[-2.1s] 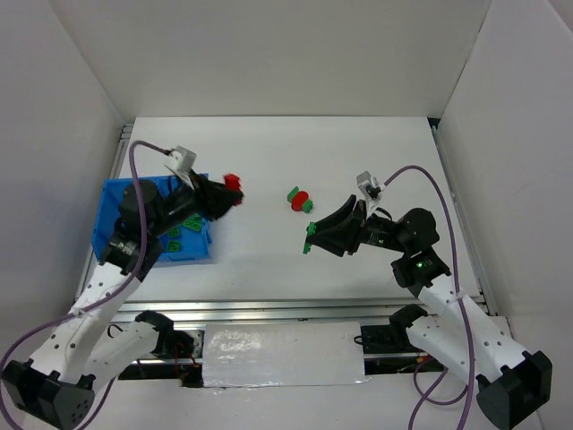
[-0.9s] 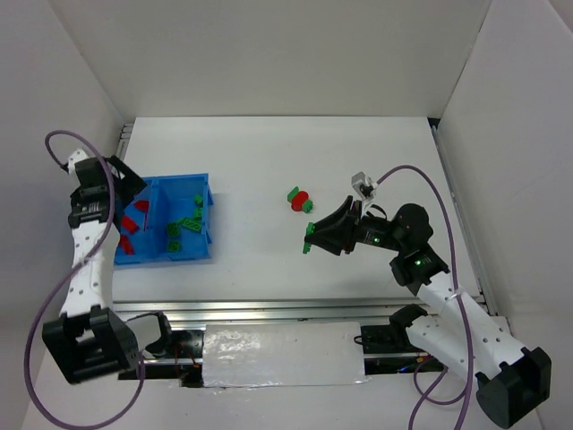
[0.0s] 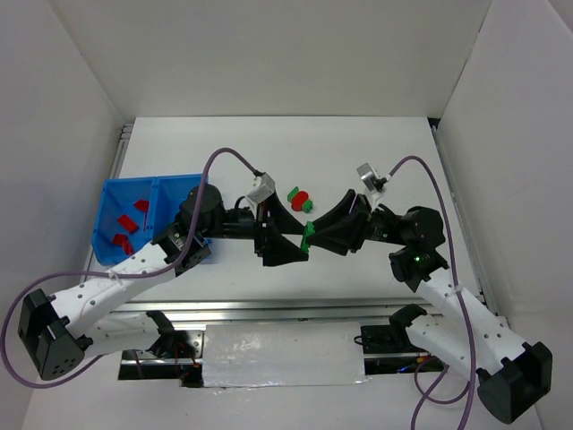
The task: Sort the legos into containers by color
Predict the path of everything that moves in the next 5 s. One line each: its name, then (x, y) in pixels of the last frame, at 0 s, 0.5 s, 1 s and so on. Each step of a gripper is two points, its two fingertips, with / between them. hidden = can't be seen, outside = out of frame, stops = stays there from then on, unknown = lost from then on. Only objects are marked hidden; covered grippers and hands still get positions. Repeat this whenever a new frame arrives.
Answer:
long green lego plate: (307, 236) (305, 234) (299, 225) hidden hidden hidden (184, 206) stops
robot's left gripper: (308, 232)/(309, 256) (311, 234)/(311, 247) (308, 232)/(308, 243) (204, 185)/(215, 182) (161, 212)/(187, 197) (183, 198)/(209, 193) (198, 225)/(222, 232) (203, 225)/(226, 234) (206, 226)/(228, 236) stops
robot's right gripper: (306, 237)/(304, 228) (305, 235)/(304, 226) (306, 235)/(307, 210) (314, 209)/(330, 197) (310, 209)/(328, 200) (295, 195)/(321, 197) (297, 208)/(312, 202) (298, 208)/(312, 199) (301, 206)/(313, 198) (296, 213)/(312, 202) (302, 210)/(315, 201)

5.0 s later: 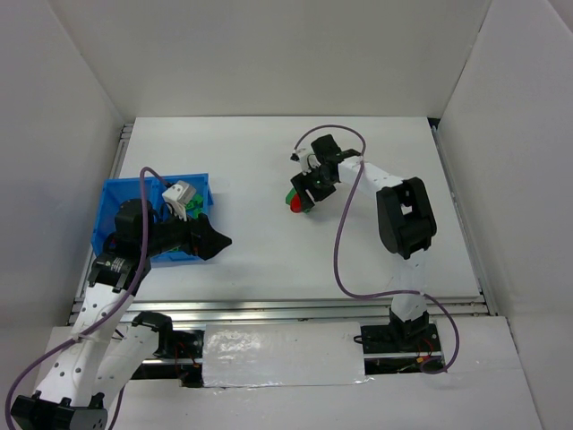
rounded red lego piece: (298, 202) (296, 202) (295, 202) (295, 202) (291, 207) (267, 222) (245, 237) (242, 240) (244, 239) (247, 238) (249, 232)
green lego brick: (291, 196) (290, 194) (289, 194) (289, 195) (286, 199) (262, 213) (239, 227) (236, 231) (237, 229) (238, 227) hidden
robot's left gripper: (210, 228)/(231, 239) (211, 228)/(231, 240) (212, 229)/(232, 241) (213, 229)/(232, 241) (213, 229)/(232, 241) (214, 226)/(234, 231) (221, 232)/(238, 231) (230, 232)/(236, 231) (234, 228)/(239, 228) (235, 225)/(240, 227) (202, 201)/(212, 198)
robot's right gripper: (302, 210)/(315, 201) (298, 207)/(307, 200) (297, 208)/(307, 200) (300, 214)/(308, 208) (297, 214)/(304, 208) (281, 229)/(288, 221) (254, 251)/(260, 240) (251, 256)/(256, 245) (254, 254)/(260, 242) (255, 252)/(260, 241) (256, 243)/(262, 233)

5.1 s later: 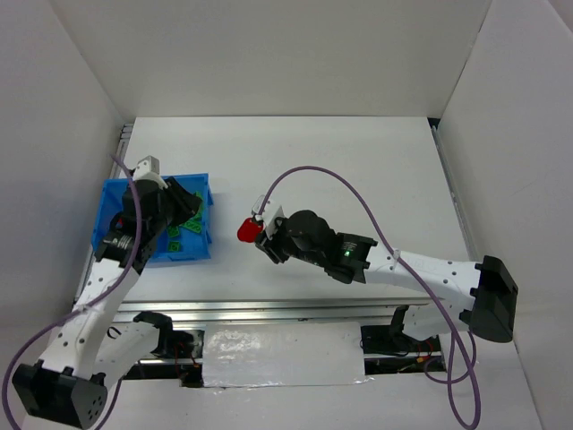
rounded red lego piece: (250, 230) (252, 231) (254, 231) (255, 231) (257, 229) (258, 227) (255, 226) (243, 221) (174, 202) (134, 231) (122, 246)
small square green lego brick: hidden hidden hidden hidden hidden hidden hidden hidden (273, 231) (269, 231) (218, 211)
robot's left gripper: (189, 203)/(199, 199) (171, 214)/(196, 198) (233, 217)/(247, 215) (245, 223)/(254, 225) (243, 221)/(255, 222) (240, 210)/(252, 210) (247, 216)/(258, 217) (246, 213)/(252, 213) (140, 200)/(149, 192) (116, 222)/(135, 197) (118, 207)/(143, 189)
robot's right gripper: (257, 244)/(263, 233) (260, 246)/(267, 236) (261, 245)/(268, 234) (261, 245)/(267, 234) (263, 244)/(270, 233) (265, 242)/(272, 231) (257, 239)/(264, 229) (257, 235)/(264, 225) (272, 236)/(279, 227) (270, 241)/(277, 231) (213, 213)/(221, 207)

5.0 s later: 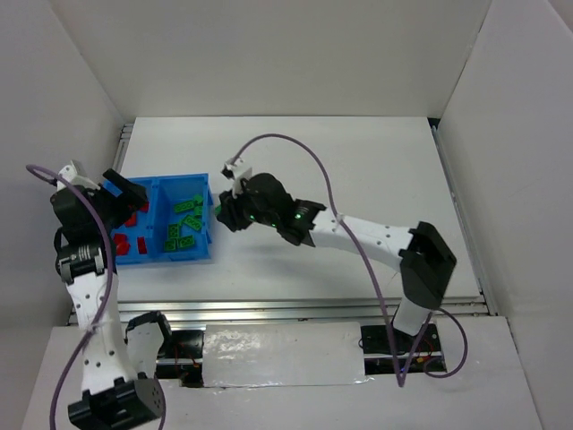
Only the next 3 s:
small square green lego brick: (218, 211) hidden hidden (185, 235) stops
robot's left gripper: (117, 207)/(141, 187) (135, 212)/(162, 201) (143, 214)/(170, 206) (132, 200)/(166, 195) (113, 226)/(152, 224) (113, 245)/(150, 240) (112, 246)/(149, 239)
robot's right gripper: (218, 217)/(226, 210) (176, 207)/(191, 198) (194, 215)/(220, 200) (305, 174)/(341, 172) (421, 214)/(446, 214) (425, 233)/(449, 234) (419, 234)/(444, 236)

